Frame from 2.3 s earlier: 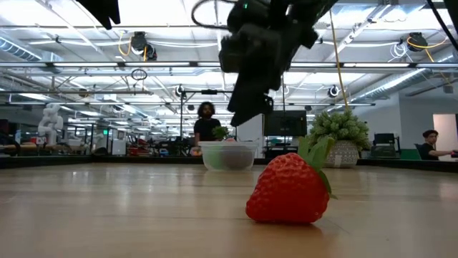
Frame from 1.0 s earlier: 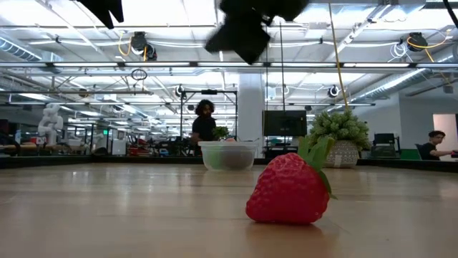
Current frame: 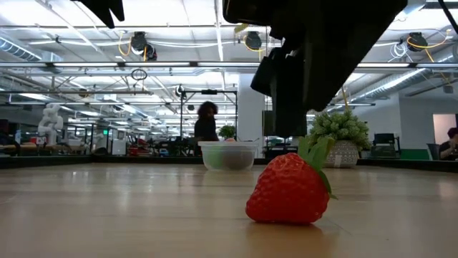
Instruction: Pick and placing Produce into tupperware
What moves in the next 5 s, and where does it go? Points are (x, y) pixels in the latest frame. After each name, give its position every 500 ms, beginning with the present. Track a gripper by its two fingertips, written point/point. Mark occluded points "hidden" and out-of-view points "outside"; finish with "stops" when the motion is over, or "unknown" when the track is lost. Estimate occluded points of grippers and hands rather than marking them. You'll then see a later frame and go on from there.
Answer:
red toy strawberry: (291, 186) (297, 186) (274, 206) (167, 196) (113, 198) stops
robot's left gripper: (112, 29)/(122, 22) (112, 29)/(122, 22) (112, 29)/(122, 22) (113, 28)/(120, 19) (99, 27)/(94, 14) outside outside outside outside (13, 114)/outside (120, 131)/(56, 61)
robot's right gripper: (306, 90)/(280, 120) (333, 75)/(290, 125) (341, 135)/(292, 176) (308, 165)/(281, 186) (308, 173)/(281, 189) (271, 177)/(260, 186) (203, 80)/(204, 88) outside outside outside outside

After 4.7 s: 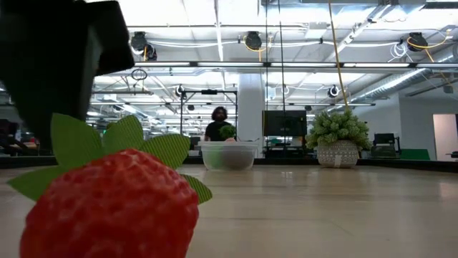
red toy strawberry: (111, 196) (111, 196) (154, 199) (165, 204) (190, 211) (190, 211) (191, 208) (211, 190) (225, 168) (223, 146) (216, 124)
robot's left gripper: (64, 133)/outside (124, 134)/(64, 64) (125, 217)/(44, 211) (176, 198)/(164, 178) (203, 225)/(216, 230) (207, 225)/(223, 231) (207, 227)/(218, 234) (215, 215)/(225, 216) (220, 186)/(229, 185) (227, 153)/(236, 148) (228, 128)/(235, 127)

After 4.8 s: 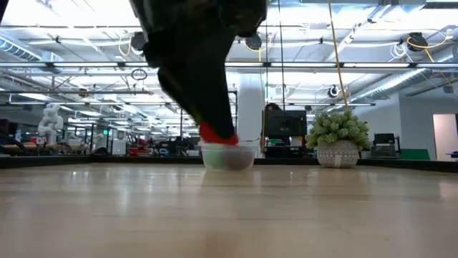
red toy strawberry: (217, 131) (215, 112) (212, 93) (213, 95) (214, 98) (218, 107) (221, 115) (222, 124) (222, 132) hidden hidden
robot's left gripper: (224, 135)/(231, 133) (223, 111)/(229, 112) (215, 92)/(221, 92) (216, 100)/(221, 97) (215, 102)/(220, 97) (217, 118)/(221, 114) (220, 125)/(223, 121) (227, 136)/(231, 133) (225, 137)/(229, 134) (222, 151)/(226, 149) (225, 150)/(230, 148)

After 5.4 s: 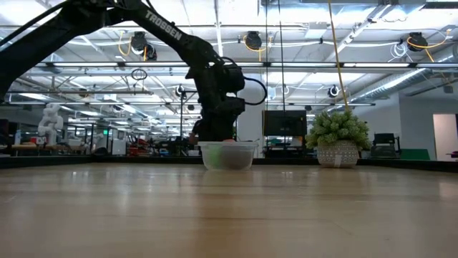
robot's left gripper: (223, 151)/(231, 147) (217, 105)/(225, 97) outside outside (89, 27)/(81, 2) (83, 29)/(74, 5) (83, 68)/(78, 48) (103, 70)/(97, 50) (115, 80)/(114, 67) (122, 75)/(116, 59) (121, 67)/(113, 49)
robot's right gripper: outside outside outside outside outside outside outside (360, 22)/(355, 37) (349, 50)/(350, 58) (351, 62)/(348, 69) (352, 61)/(346, 69)

